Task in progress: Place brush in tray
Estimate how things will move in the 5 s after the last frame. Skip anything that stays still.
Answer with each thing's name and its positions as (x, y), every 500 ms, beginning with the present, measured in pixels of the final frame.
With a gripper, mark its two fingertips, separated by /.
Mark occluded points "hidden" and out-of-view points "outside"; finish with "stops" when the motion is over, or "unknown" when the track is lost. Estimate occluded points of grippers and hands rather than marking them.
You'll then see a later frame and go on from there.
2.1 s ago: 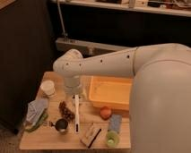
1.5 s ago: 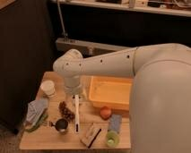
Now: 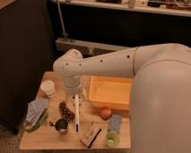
robot's right gripper: (67, 101)/(86, 99) (67, 101)/(86, 99) (68, 103)/(86, 101) (67, 106)/(85, 104) (68, 108)/(85, 106) (68, 107)/(85, 106) (68, 106)/(85, 105) (69, 106)/(85, 105) (69, 107)/(85, 106) stops

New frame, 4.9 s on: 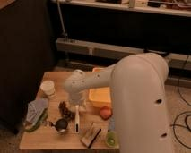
white dish brush: (77, 113) (77, 113) (77, 113) (77, 113) (77, 113) (78, 113) (78, 113) (78, 112) (76, 104) (75, 99) (84, 95)
robot's right gripper: (69, 108)/(85, 107) (70, 107)/(86, 106) (69, 107)/(85, 105) (69, 107)/(84, 106) (69, 109)/(84, 107) (71, 109)/(81, 108) (76, 109)/(77, 109) (76, 109)/(77, 108) (75, 101)/(76, 101) (73, 94)/(74, 94) (74, 92)/(75, 91)

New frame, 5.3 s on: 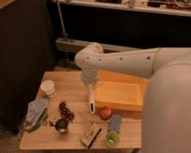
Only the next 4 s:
white dish brush: (91, 92) (113, 95) (135, 98) (140, 91) (136, 88) (134, 89) (133, 89) (130, 89) (126, 92)
robot's right gripper: (90, 88)/(91, 87) (111, 89)/(112, 89) (134, 92)/(136, 92) (141, 88)/(142, 88) (137, 85)/(138, 85) (134, 86)/(136, 87) (127, 86)/(139, 88) (122, 84)/(142, 88) (122, 83)/(142, 88)

